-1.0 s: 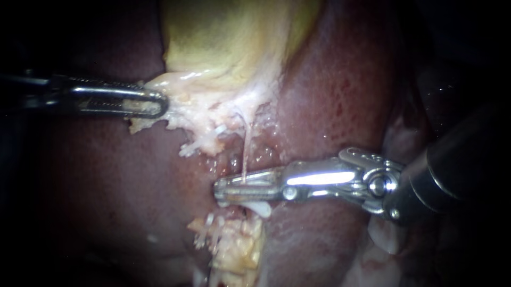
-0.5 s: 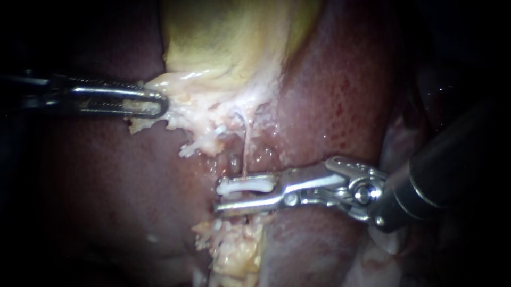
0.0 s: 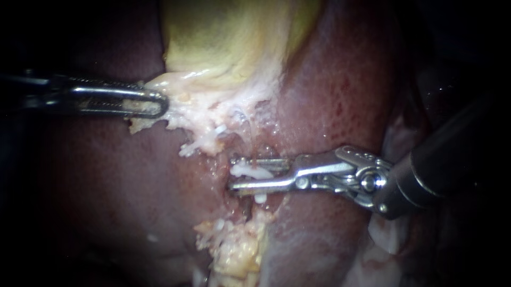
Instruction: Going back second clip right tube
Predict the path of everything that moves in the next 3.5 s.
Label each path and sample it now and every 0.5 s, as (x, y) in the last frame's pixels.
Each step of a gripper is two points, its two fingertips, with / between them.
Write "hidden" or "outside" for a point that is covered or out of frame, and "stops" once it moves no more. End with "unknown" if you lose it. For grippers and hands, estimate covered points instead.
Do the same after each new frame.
white surgical clip: (251, 171) (251, 171) (251, 172) (250, 172) (249, 172) (249, 172) (255, 173) (261, 173)
yellow-green gallbladder with pale tissue: (228, 62) (228, 62) (228, 62) (228, 61) (227, 60) (228, 59) (233, 62) (239, 64)
left gripper: (168, 104)/(165, 108) (168, 104)/(165, 108) (168, 104)/(165, 108) (168, 102)/(165, 106) (168, 99)/(165, 103) (172, 98)/(168, 102) (188, 104)/(184, 108) (204, 110)/(200, 114)
right gripper: (232, 161)/(228, 187) (269, 154)/(263, 189) (293, 142)/(288, 187) (298, 136)/(296, 185) stops

